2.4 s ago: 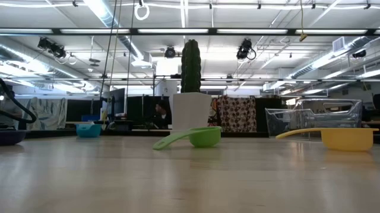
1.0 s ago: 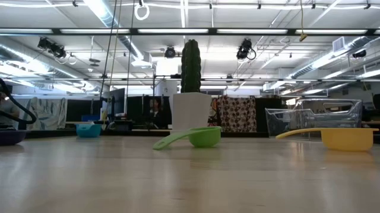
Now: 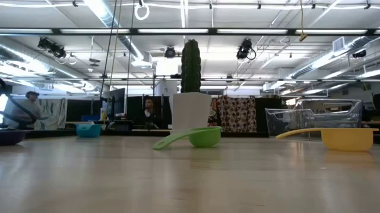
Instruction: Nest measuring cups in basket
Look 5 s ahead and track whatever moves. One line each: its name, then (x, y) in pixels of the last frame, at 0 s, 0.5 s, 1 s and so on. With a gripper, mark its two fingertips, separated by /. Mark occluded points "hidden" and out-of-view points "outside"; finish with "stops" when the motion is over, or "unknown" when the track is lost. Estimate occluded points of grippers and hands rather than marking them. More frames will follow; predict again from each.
red measuring cup: hidden (102, 126) (117, 127) (121, 130) (137, 133) stops
robot's left gripper: outside (57, 160)/(56, 160) (136, 151)/(137, 151) (147, 125)/(150, 121) (157, 114)/(160, 108) (156, 49)/(159, 40) outside outside outside outside outside

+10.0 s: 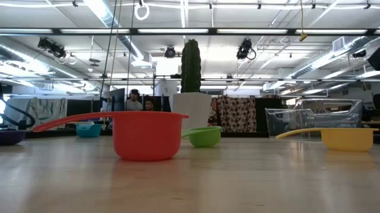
orange measuring cup: hidden hidden hidden hidden hidden hidden hidden hidden hidden (366, 126) (305, 125)
dark blue measuring cup: hidden hidden hidden hidden hidden hidden hidden hidden hidden (366, 112) (310, 113)
robot's right gripper: outside outside outside outside outside outside outside outside outside outside (331, 120)/(325, 121)

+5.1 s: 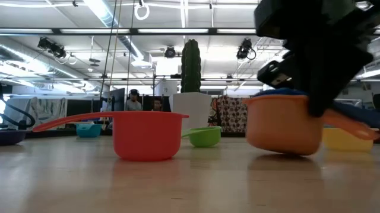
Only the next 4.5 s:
orange measuring cup: (293, 124) (285, 124) (302, 132) stops
dark blue measuring cup: (299, 114) (292, 115) (307, 120) stops
robot's left gripper: outside outside outside outside outside outside (269, 42)/(270, 42) (232, 93)/(232, 93) (227, 116)/(228, 116) (244, 111)/(245, 111)
robot's right gripper: (316, 118)/(312, 119) (314, 118)/(305, 121) (326, 78)/(305, 94) (311, 67)/(303, 75) (368, 67)/(367, 68) (374, 64)/(374, 64) (332, 80)/(332, 80) outside outside outside

